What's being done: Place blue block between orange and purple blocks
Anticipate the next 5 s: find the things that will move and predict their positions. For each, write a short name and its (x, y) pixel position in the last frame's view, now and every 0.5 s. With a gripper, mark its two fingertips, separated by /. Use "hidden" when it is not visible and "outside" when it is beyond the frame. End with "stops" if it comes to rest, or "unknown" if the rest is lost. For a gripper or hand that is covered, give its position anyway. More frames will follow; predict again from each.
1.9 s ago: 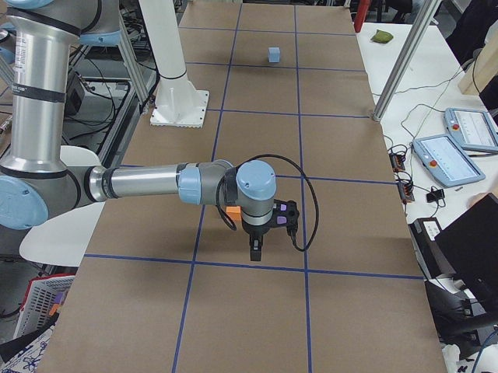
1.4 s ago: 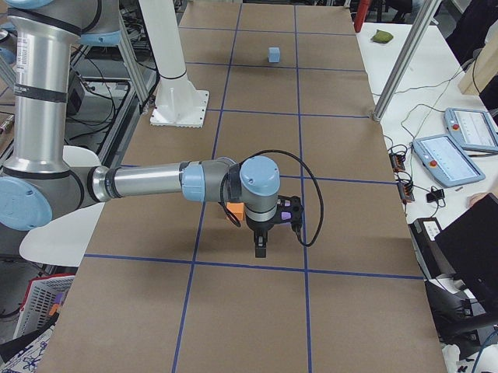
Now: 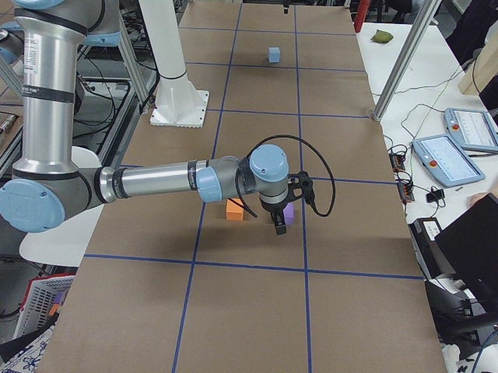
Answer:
light blue block: (274, 54) (274, 54) (274, 54) (274, 55) (277, 56) (279, 58) (279, 69) (278, 89) (276, 96) (275, 102) (274, 109)
robot's left gripper: (287, 9)/(285, 14) (282, 30)/(282, 37) (275, 46)/(275, 54) (272, 49)/(272, 57) (272, 52)/(272, 59) (274, 55)/(274, 60) (279, 64)/(279, 70) (277, 90)/(276, 97) (274, 104)/(273, 111) (278, 97)/(277, 108) (291, 68)/(288, 77)
robot's right gripper: (273, 203)/(280, 229) (274, 201)/(279, 226) (274, 201)/(279, 226) (274, 201)/(279, 225) (273, 201)/(279, 225) (274, 201)/(279, 225) (274, 200)/(279, 225) (273, 200)/(278, 225) (273, 201)/(278, 225) (275, 196)/(281, 220) (289, 155)/(292, 177)

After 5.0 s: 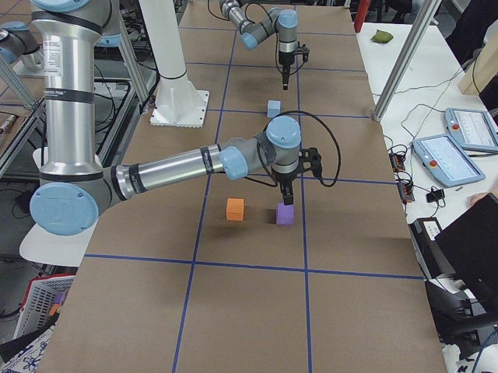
light blue block: (274, 109) (274, 109) (274, 109) (274, 109) (274, 109) (274, 109) (272, 107) (270, 105) (269, 111) (273, 136) (271, 161)
robot's left gripper: (290, 71)/(288, 80) (303, 29)/(298, 38) (291, 1)/(289, 8) outside/(280, 4) stops
robot's right gripper: (288, 160)/(291, 182) (283, 117)/(283, 134) (272, 93)/(272, 107) (271, 91)/(272, 102) (274, 96)/(274, 107) (273, 101)/(274, 112) (275, 105)/(275, 115) (273, 104)/(273, 111) (270, 107)/(271, 115) (274, 130)/(275, 140) (275, 160)/(276, 171)

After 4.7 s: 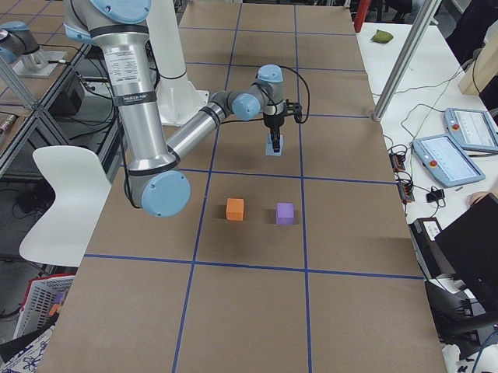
light blue block: (274, 145) (270, 171) (266, 197) (265, 204) (265, 206) (264, 208) (263, 209) (262, 209) (262, 209) hidden hidden
robot's right gripper: (275, 141)/(276, 150) (272, 172)/(273, 183) (268, 197)/(268, 211) (269, 200)/(268, 213) (268, 202)/(268, 215) (267, 203)/(266, 216) (266, 198)/(266, 217) (270, 185)/(269, 204) (272, 200)/(276, 222) (266, 230)/(270, 257) (261, 238)/(264, 265)

